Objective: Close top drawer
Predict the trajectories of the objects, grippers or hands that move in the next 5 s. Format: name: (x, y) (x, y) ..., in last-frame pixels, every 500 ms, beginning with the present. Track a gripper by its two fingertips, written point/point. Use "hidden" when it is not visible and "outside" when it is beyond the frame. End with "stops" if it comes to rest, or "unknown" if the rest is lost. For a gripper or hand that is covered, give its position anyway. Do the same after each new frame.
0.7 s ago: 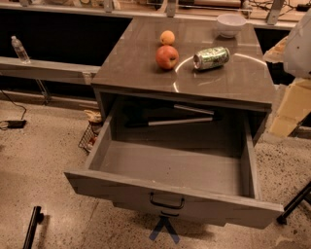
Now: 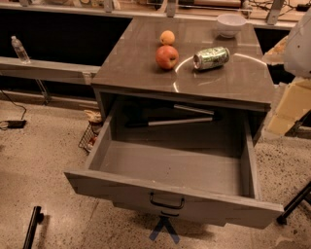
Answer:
gray drawer with black handle: (175, 160) (175, 160) (175, 160) (175, 160) (175, 160) (175, 160) (175, 160) (175, 160) (175, 159) (176, 156) (177, 148)
black and silver tongs: (173, 115) (173, 115) (173, 115) (173, 115) (173, 115) (173, 115) (173, 115) (173, 115) (173, 115) (174, 112) (175, 107)
robot gripper with yellow fingers: (262, 60)/(265, 136) (263, 108)/(265, 158) (264, 156)/(264, 181) (264, 188)/(263, 196) (262, 189)/(262, 197) (252, 210)/(252, 217) (238, 229)/(239, 235) (226, 222)/(227, 228) (214, 215)/(215, 221) (205, 206)/(206, 212) (202, 194)/(202, 199)

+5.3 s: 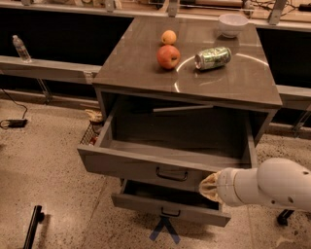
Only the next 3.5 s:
gray drawer with black handle: (177, 143) (178, 136) (179, 129) (180, 126) (180, 123) (180, 120) stops
robot gripper with yellow fingers: (200, 185)/(200, 191) (198, 173)/(198, 178) (196, 161)/(196, 166) (195, 153)/(196, 158) (196, 147)/(197, 152) (199, 145)/(200, 150) (207, 150)/(208, 155) (213, 153)/(213, 158)

